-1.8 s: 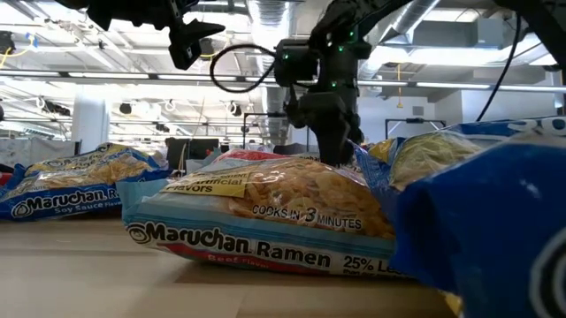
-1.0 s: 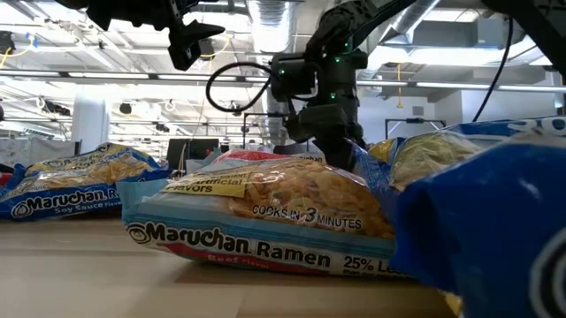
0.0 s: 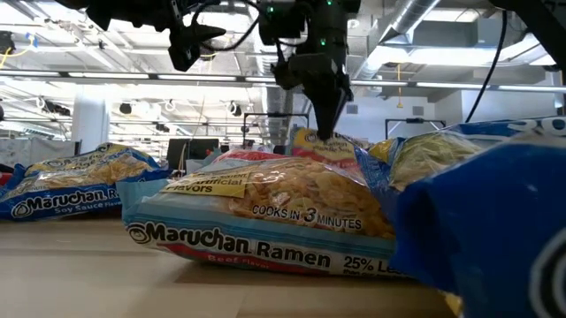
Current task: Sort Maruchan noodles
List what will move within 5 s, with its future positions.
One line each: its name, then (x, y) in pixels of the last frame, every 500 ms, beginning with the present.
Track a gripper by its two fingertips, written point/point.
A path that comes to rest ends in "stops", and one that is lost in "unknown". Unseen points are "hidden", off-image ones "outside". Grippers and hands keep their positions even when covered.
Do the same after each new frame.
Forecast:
pink and yellow ramen packet: (328, 154) (321, 147) (314, 140) (308, 136) (307, 147) (306, 157) hidden hidden hidden hidden hidden
robot's left gripper: (225, 27)/outside (226, 28)/(222, 1) (229, 37)/(227, 14) (229, 47)/(232, 26) (229, 50)/(232, 30) (229, 51)/(232, 30) (229, 52)/(232, 33) (228, 53)/(232, 35) (225, 61)/(230, 45) (192, 50)/(195, 29) (108, 57)/(106, 30)
robot's right gripper: (325, 140)/(325, 140) (314, 110)/(314, 110) (308, 108)/(308, 108) (306, 119)/(306, 119) (307, 137)/(307, 137) (307, 152)/(307, 152) (301, 150)/(302, 149) (307, 136)/(310, 134) (303, 111)/(306, 110) (315, 89)/(319, 89) (313, 71)/(319, 74)

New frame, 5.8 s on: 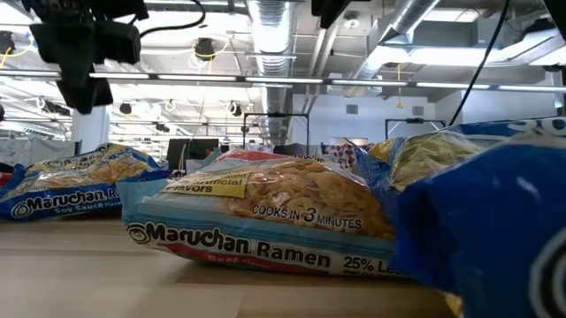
dark blue soy sauce ramen packet: (83, 183) (83, 183) (83, 183) (83, 183) (77, 186) (75, 186) (131, 122) (196, 56) (226, 35) (235, 39) (243, 42)
robot's left gripper: (87, 110)/(80, 87) (94, 143)/(89, 123) (103, 155)/(101, 137) (105, 169)/(102, 150) (96, 184)/(90, 166) (90, 176)/(90, 174) (122, 118)/(122, 118) (194, 37)/(194, 37) (221, 33)/(221, 32) (224, 39)/(224, 39) (233, 37)/(233, 37)
robot's right gripper: (316, 19)/(325, 31) (308, 7)/(318, 22) (306, 7)/(316, 21) (306, 7)/(316, 21) (305, 7)/(316, 22) (305, 7)/(316, 21) outside/(322, 12) outside/(312, 2) outside outside/(268, 22) (250, 5)/(261, 34)

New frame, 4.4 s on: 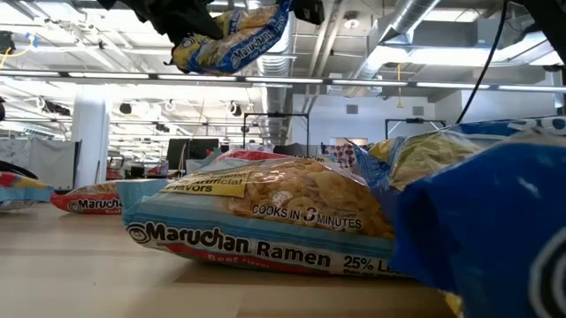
dark blue soy sauce ramen packet: (233, 38) (241, 41) (246, 41) (247, 44) (256, 47) (269, 51) (283, 55) (308, 60) (328, 78) (346, 100) (363, 121)
robot's left gripper: (223, 36)/(223, 36) (232, 35)/(232, 35) (237, 37)/(237, 37) (238, 39)/(238, 34) (243, 32)/(242, 14) (245, 26)/(244, 8) (250, 13)/outside (252, 9)/outside (247, 21)/(249, 5) (245, 26)/(247, 11) (243, 30)/(246, 16)
robot's right gripper: outside/(270, 17) (254, 5)/(265, 34) (250, 17)/(259, 41) (254, 28)/(255, 30) (262, 32)/(263, 35) (271, 36)/(272, 39) (287, 38)/(288, 41) (309, 39)/(310, 41) (342, 72)/(343, 73) (364, 89)/(365, 90) (368, 108)/(369, 109)

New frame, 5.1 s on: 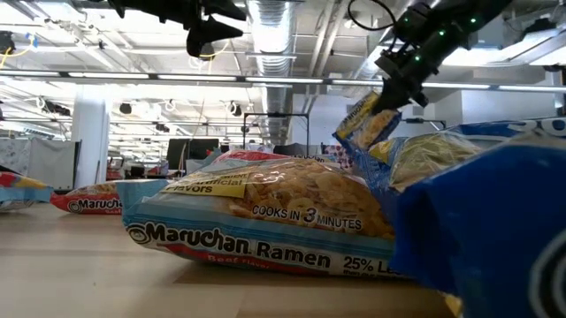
dark blue soy sauce ramen packet: (367, 125) (370, 139) (373, 147) (374, 149) (378, 158) (380, 164) hidden hidden hidden hidden hidden
robot's left gripper: (242, 31)/(245, 18) (241, 34)/(245, 22) (240, 35)/(245, 23) (241, 33)/(245, 21) (241, 33)/(245, 20) (241, 33)/(245, 20) (241, 33)/(245, 20) (241, 33)/(245, 21) (241, 33)/(245, 21) (242, 32)/(245, 19) (244, 16)/(247, 1)
robot's right gripper: (372, 112)/(373, 113) (375, 130)/(376, 131) (379, 141)/(381, 141) (377, 138)/(378, 139) (373, 152)/(375, 153) (378, 160)/(381, 161) (379, 161)/(388, 163) (379, 150)/(390, 153) (375, 130)/(386, 133) (367, 120)/(376, 129) (358, 120)/(367, 128)

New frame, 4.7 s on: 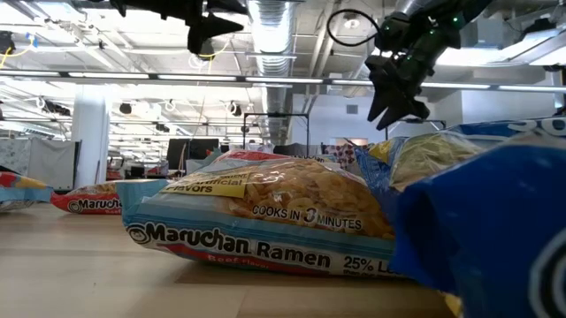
robot's left gripper: (243, 25)/(246, 11) (243, 17)/(246, 2) (242, 21)/(245, 7) (242, 26)/(245, 12) (241, 27)/(245, 14) (227, 29)/(230, 15) (223, 6)/outside outside outside outside outside
robot's right gripper: (366, 120)/(376, 129) (362, 130)/(371, 137) (376, 161)/(386, 166) (383, 183)/(393, 184) (375, 175)/(386, 175) (377, 150)/(386, 151) (365, 111)/(373, 114) (354, 71)/(365, 78) (358, 40)/(373, 51) (354, 21)/(372, 35) (335, 18)/(354, 33)

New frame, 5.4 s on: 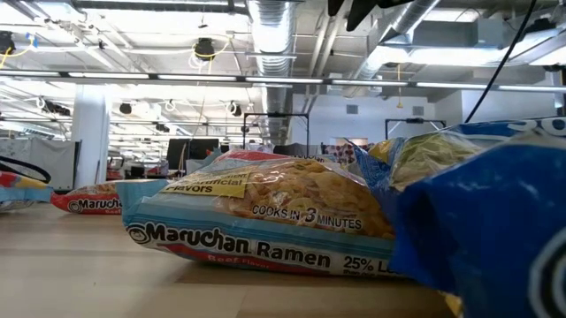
light blue and red ramen packet: (7, 190) (7, 190) (7, 190) (7, 190) (7, 190) (7, 190) (7, 191) (7, 192) (17, 173) (30, 149) (42, 125)
robot's left gripper: outside outside (11, 29)/outside outside outside outside outside outside outside outside (47, 88)/(47, 88)
robot's right gripper: (333, 18)/(352, 33) (330, 22)/(348, 36) (331, 21)/(348, 35) (331, 21)/(348, 35) (326, 21)/(343, 36) (319, 18)/(336, 34) (319, 17)/(336, 33) (319, 17)/(336, 33) (319, 17)/(336, 33) (316, 21)/(334, 36) (308, 23)/(323, 42)

